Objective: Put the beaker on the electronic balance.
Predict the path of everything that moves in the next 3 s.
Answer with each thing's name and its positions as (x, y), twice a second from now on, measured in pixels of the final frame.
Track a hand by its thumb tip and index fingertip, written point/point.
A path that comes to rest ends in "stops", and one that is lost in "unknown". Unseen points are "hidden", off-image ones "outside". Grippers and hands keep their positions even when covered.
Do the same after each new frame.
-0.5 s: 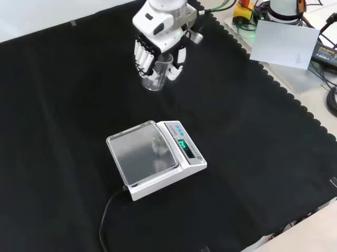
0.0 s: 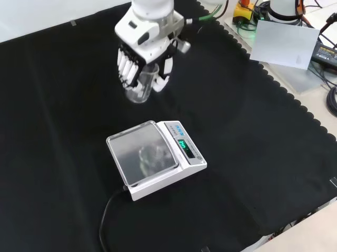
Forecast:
clear beaker: (142, 83) (145, 105) (148, 125) (151, 134) (151, 139) stops
white robot hand: (154, 86)/(141, 90) (158, 104)/(144, 112) (162, 121)/(147, 131) (162, 130)/(150, 141) (162, 135)/(150, 145) (162, 137)/(146, 149) (169, 141)/(131, 159)

